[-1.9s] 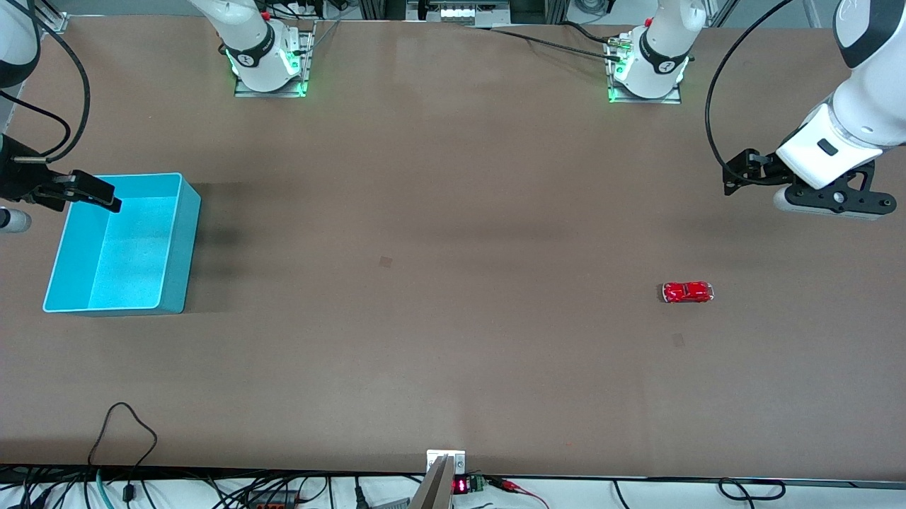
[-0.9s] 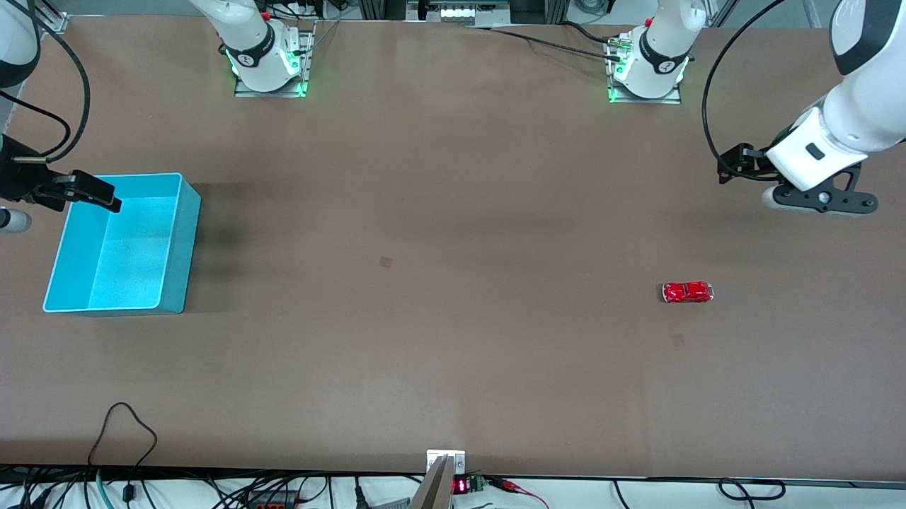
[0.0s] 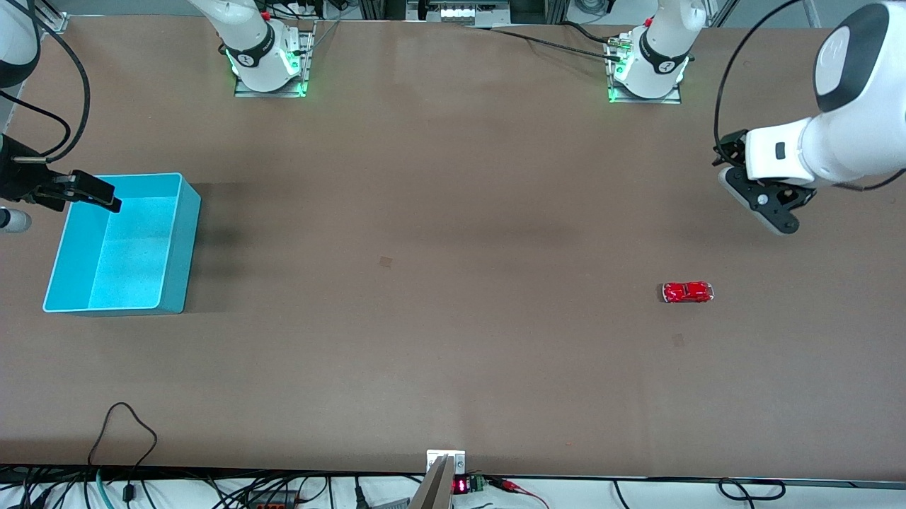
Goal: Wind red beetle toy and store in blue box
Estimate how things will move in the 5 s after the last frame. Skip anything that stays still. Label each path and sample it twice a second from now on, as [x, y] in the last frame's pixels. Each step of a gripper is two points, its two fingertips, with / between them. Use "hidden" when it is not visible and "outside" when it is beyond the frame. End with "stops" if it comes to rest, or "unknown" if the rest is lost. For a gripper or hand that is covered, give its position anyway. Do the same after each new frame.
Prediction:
red beetle toy car: [687, 293] [687, 293] [687, 293] [687, 293] [687, 293] [687, 293] [691, 293] [733, 291] [755, 290] [688, 289] [618, 289]
robot's left gripper: [718, 163]/[755, 197] [718, 219]/[737, 261] [701, 268]/[709, 306] [696, 272]/[701, 308] [690, 279]/[693, 300] [690, 284]/[693, 299] [694, 284]/[696, 299] [736, 282]/[739, 298] [759, 282]/[762, 297] [758, 278]/[763, 303] [763, 269]/[769, 307]

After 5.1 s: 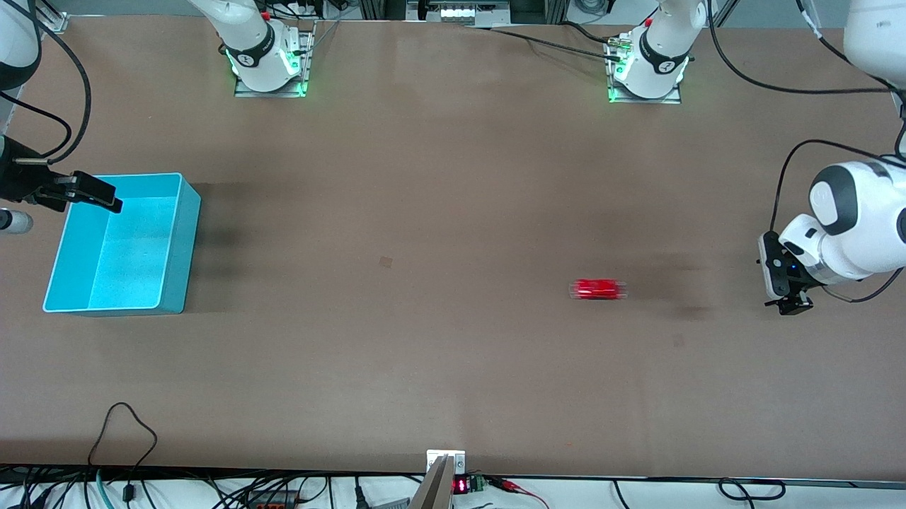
red beetle toy car: [599, 288] [422, 285] [252, 280] [217, 277] [217, 277] [217, 277] [217, 277] [217, 277] [217, 275] [218, 274] [168, 258]
robot's left gripper: [762, 265]/[769, 303] [756, 254]/[763, 296] [752, 250]/[758, 292] [751, 246]/[760, 289] [744, 232]/[766, 275] [718, 203]/[760, 235] [714, 216]/[770, 228] [726, 200]/[781, 205] stops
robot's right gripper: [66, 207]/[117, 208] [71, 208]/[121, 209] [95, 211]/[145, 208] [123, 211]/[171, 206] [173, 230]/[211, 211] [178, 260]/[207, 230] [195, 290]/[210, 256] [213, 292]/[225, 259] [217, 288]/[224, 271] [223, 288]/[239, 274] [157, 264]/[179, 259]

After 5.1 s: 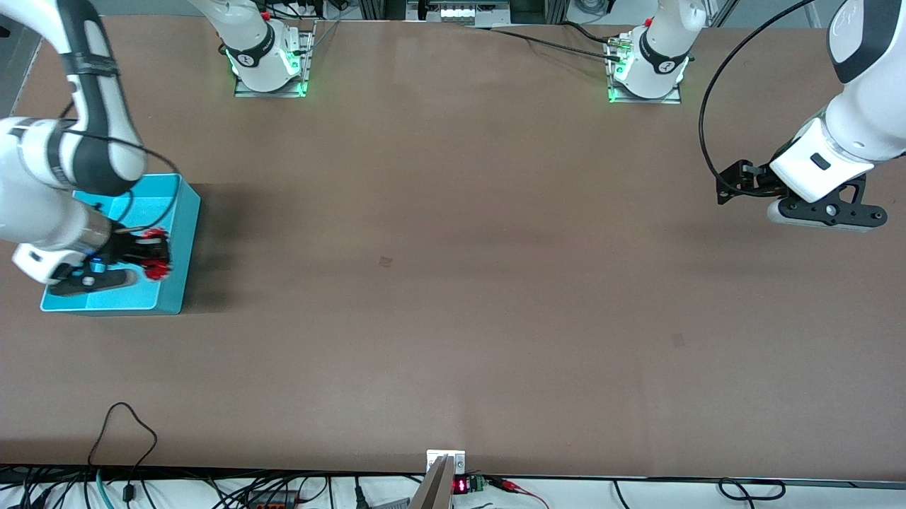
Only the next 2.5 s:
red beetle toy car: [156, 255] [140, 243] [144, 241] stops
robot's right gripper: [145, 261]/[167, 257] [120, 244]/[140, 244] [143, 244]/[161, 245] [115, 245]/[149, 247] [63, 232]/[110, 232] [38, 205]/[93, 201]

